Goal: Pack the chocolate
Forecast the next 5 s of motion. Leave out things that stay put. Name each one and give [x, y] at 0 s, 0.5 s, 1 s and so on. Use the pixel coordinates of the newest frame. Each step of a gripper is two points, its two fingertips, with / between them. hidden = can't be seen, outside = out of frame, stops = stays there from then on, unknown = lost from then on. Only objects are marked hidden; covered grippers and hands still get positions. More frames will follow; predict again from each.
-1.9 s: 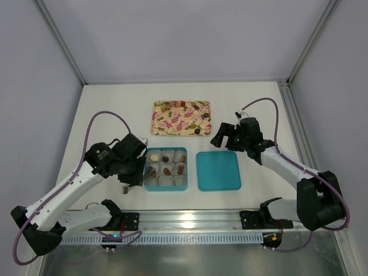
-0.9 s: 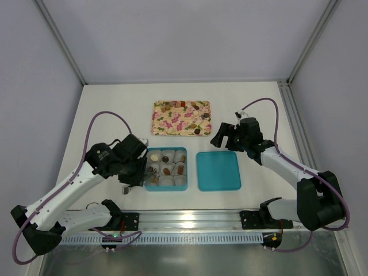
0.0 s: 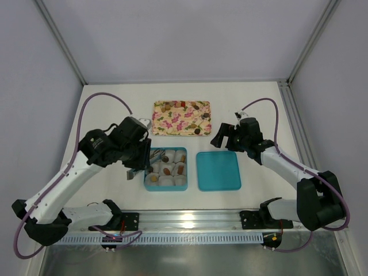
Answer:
metal tongs: [146, 164] [154, 140] [163, 117] [163, 109] stops
robot's left gripper: [143, 165]/[149, 167] [158, 138]/[164, 140] [162, 124]/[168, 126] [163, 115]/[169, 116] [161, 111]/[166, 112] stops

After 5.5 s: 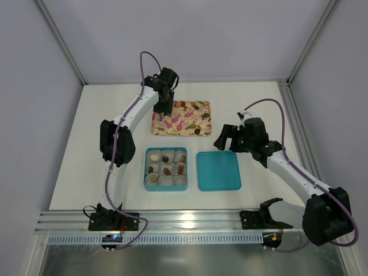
metal tongs: [164, 109] [163, 110] [161, 112] [159, 116] [153, 134] [150, 150] [148, 165] [149, 176] [150, 183] stops
round caramel-brown chocolate: hidden hidden hidden hidden [163, 127] [163, 141] [164, 155] [166, 167] [166, 176] [165, 179] [166, 180]
robot's left gripper: [161, 114]/[167, 115] [162, 114]/[167, 115] [159, 112]/[164, 112] [156, 123]/[161, 123] [151, 134]/[157, 135] [147, 151]/[152, 152] [145, 170]/[151, 171] [146, 180]/[151, 181] [148, 185]/[153, 186] stops

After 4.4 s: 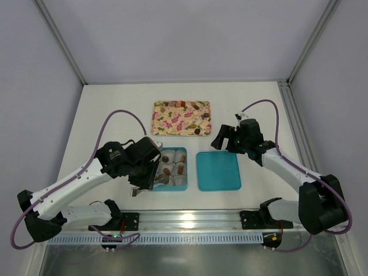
metal tongs: [149, 185] [150, 185] [151, 182] [152, 179] [154, 173] [137, 134] [127, 116] [125, 121] stops
robot's left gripper: [146, 186]/[152, 188] [147, 187]/[152, 189] [147, 187]/[153, 189] [147, 186]/[153, 188] [150, 175]/[156, 177] [132, 138]/[138, 137] [125, 123]/[131, 122] [120, 131]/[130, 129] [118, 130]/[134, 127] [115, 119]/[132, 115] [148, 117]/[166, 115]
robot's right gripper: [212, 144]/[228, 147] [212, 144]/[228, 147] [212, 145]/[228, 148] [212, 145]/[228, 148] [212, 145]/[228, 148] [212, 143]/[227, 145] [211, 141]/[227, 143] [212, 141]/[228, 142] [214, 143]/[231, 144] [219, 146]/[237, 148] [228, 159]/[244, 164]

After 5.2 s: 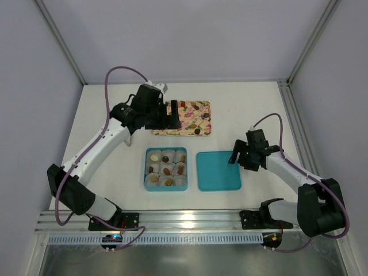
teal lid: [219, 171] [219, 171] [215, 161] [223, 160] [225, 160] [225, 157] [222, 155] [223, 151] [214, 148] [205, 145] [201, 146]
robot's left gripper: [161, 126]/[180, 125] [182, 142]/[200, 145] [190, 147]/[207, 150] [199, 145]/[213, 148] [199, 150]/[214, 151] [203, 149]/[217, 150] [207, 153]/[217, 152] [216, 147]/[217, 147] [206, 145]/[207, 144] [196, 141]/[197, 141] [193, 143]/[194, 142]
robot's right gripper: [229, 162]/[244, 167] [232, 164]/[240, 168] [235, 165]/[235, 165] [243, 164]/[243, 165] [247, 162]/[247, 162] [246, 160]/[247, 160] [244, 158]/[244, 158] [243, 157]/[244, 158] [225, 153]/[239, 154] [199, 164]/[213, 153] [195, 162]/[206, 150]

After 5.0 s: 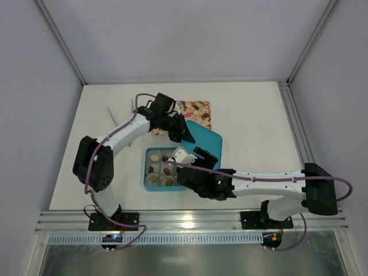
teal lid: [201, 145] [200, 146] [203, 140] [197, 137] [190, 134] [167, 153] [163, 159] [164, 161] [164, 163] [165, 164] [167, 165]
robot's left gripper: [193, 143]/[194, 142] [192, 144]/[194, 143] [185, 142]/[199, 133] [164, 109]/[177, 99] [130, 105]/[147, 97] [128, 140]/[146, 132] [132, 153]/[150, 145] [138, 155]/[156, 149] [142, 159]/[159, 152] [144, 160]/[162, 155] [146, 163]/[164, 158]
robot's right gripper: [195, 162]/[206, 150] [199, 156]/[201, 154] [200, 150]/[201, 149] [204, 152]/[205, 151] [192, 137]/[194, 136] [174, 151]/[174, 151] [171, 154]/[171, 155] [172, 157]/[172, 158] [172, 158]/[172, 159] [173, 159]/[173, 160] [176, 159]/[176, 160]

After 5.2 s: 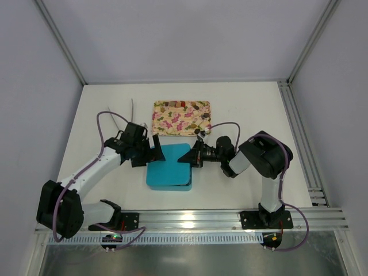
teal lid: [168, 165] [170, 166] [171, 166] [171, 166] [174, 166] [175, 166] [176, 166] [178, 165] [180, 166] stops
teal box with paper cups: [170, 168] [171, 169] [171, 169] [171, 169] [174, 168] [175, 168] [176, 168] [178, 167] [180, 168] stops
robot's left gripper: [147, 164]/[164, 159] [148, 165]/[165, 161] [149, 166]/[166, 162] [151, 167]/[168, 163] [153, 166]/[171, 162] [154, 166]/[172, 163] [156, 165]/[174, 163] [158, 165]/[176, 162] [159, 168]/[176, 164] [152, 166]/[172, 164] [150, 157]/[169, 155]
robot's right gripper: [178, 160]/[178, 161] [182, 160]/[183, 163] [187, 159]/[188, 162] [191, 158]/[192, 162] [193, 158]/[195, 162] [195, 160]/[199, 165] [195, 167]/[201, 170] [194, 170]/[200, 173] [197, 172]/[202, 174] [195, 152]/[203, 156] [195, 154]/[205, 158]

